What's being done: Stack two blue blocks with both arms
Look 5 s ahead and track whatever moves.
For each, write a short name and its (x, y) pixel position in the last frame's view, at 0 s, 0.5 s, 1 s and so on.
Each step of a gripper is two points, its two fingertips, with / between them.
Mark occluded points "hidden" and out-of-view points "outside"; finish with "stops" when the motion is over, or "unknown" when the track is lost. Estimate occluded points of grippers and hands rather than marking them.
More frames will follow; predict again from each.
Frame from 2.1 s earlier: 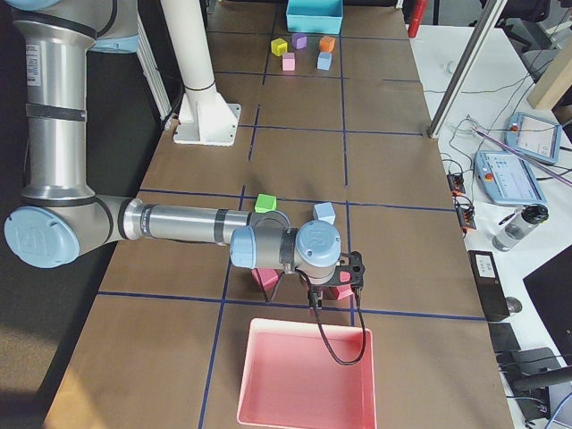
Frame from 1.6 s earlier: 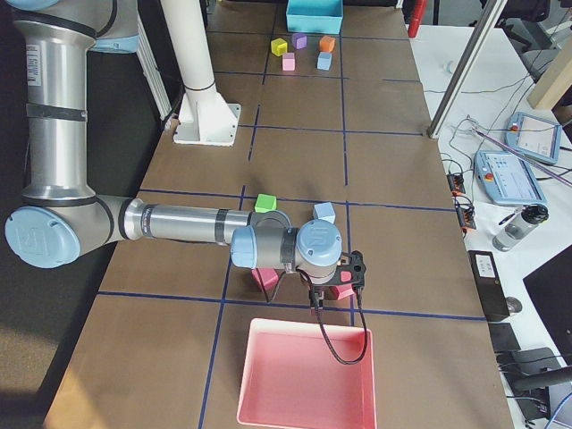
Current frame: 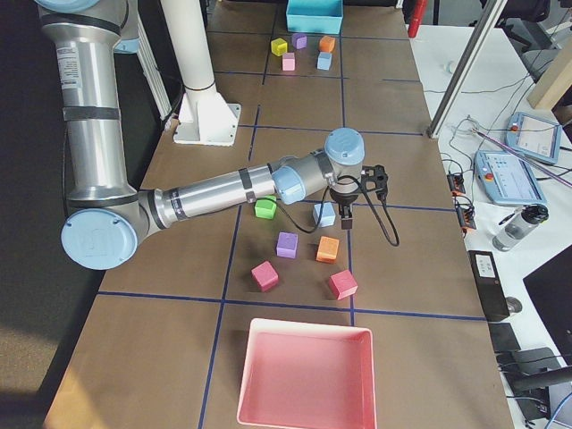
light blue block: (324, 214) (324, 214) (324, 214) (324, 214) (325, 213) (329, 208) (337, 186) (332, 161) (327, 136) (324, 118) (324, 120)
robot's right gripper: (343, 199)/(346, 226) (330, 195)/(333, 219) (323, 196)/(328, 217) (322, 202)/(328, 222) (321, 206)/(326, 225) (327, 206)/(330, 219) (336, 174)/(339, 186) (331, 136)/(333, 146) (326, 120)/(326, 128) stops

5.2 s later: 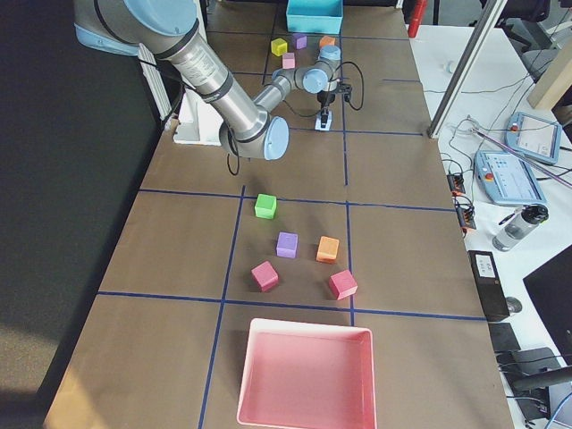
light blue block: hidden hidden hidden hidden hidden (324, 61) (325, 60) (325, 59) (326, 58) (326, 65) (326, 79)
robot's left gripper: outside outside outside outside (328, 15)/(325, 22) (328, 42)/(325, 50) (327, 55)/(324, 63) (326, 58)/(324, 65) (325, 56)/(324, 61) (331, 54)/(330, 61) (328, 77)/(329, 83)
robot's right gripper: (323, 120)/(323, 129) (324, 115)/(324, 127) (327, 88)/(326, 101) (339, 66)/(337, 83) (350, 106)/(355, 125) (349, 148)/(358, 170) (350, 180)/(360, 205) (348, 197)/(358, 223) (339, 209)/(348, 237) (323, 230)/(329, 260) (312, 241)/(316, 271)

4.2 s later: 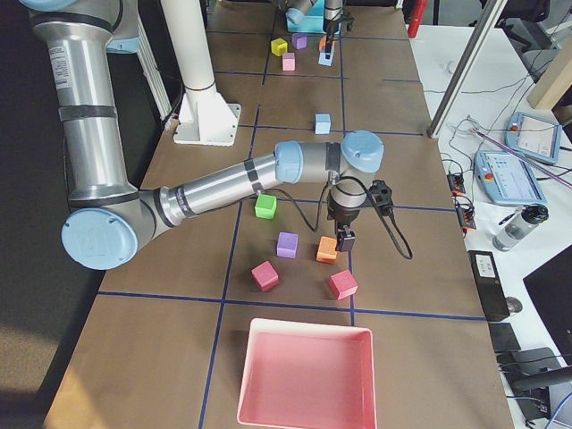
light blue block: (326, 57) (326, 71) (326, 85) (325, 100) (325, 104) (325, 107) (324, 109) stops
robot's left gripper: (328, 53)/(327, 59) (330, 63)/(330, 69) (328, 86)/(329, 92) (325, 100)/(326, 106) (325, 105)/(326, 112) (325, 105)/(326, 112) (325, 105)/(326, 112) (326, 106)/(328, 113) (326, 102)/(330, 113) (329, 91)/(333, 101) (328, 54)/(328, 64)
robot's right gripper: (331, 220)/(339, 249) (317, 237)/(322, 267) (310, 244)/(313, 275) (308, 254)/(310, 285) (309, 259)/(311, 291) (310, 259)/(312, 291) (310, 259)/(313, 290) (311, 258)/(313, 290) (310, 259)/(313, 291) (310, 260)/(312, 292) (307, 269)/(309, 302)

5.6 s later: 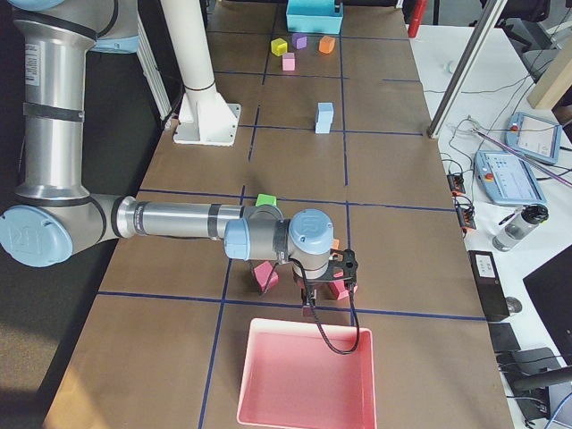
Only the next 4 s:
robot's left gripper: (338, 5)/(336, 14) outside outside outside outside outside outside stops

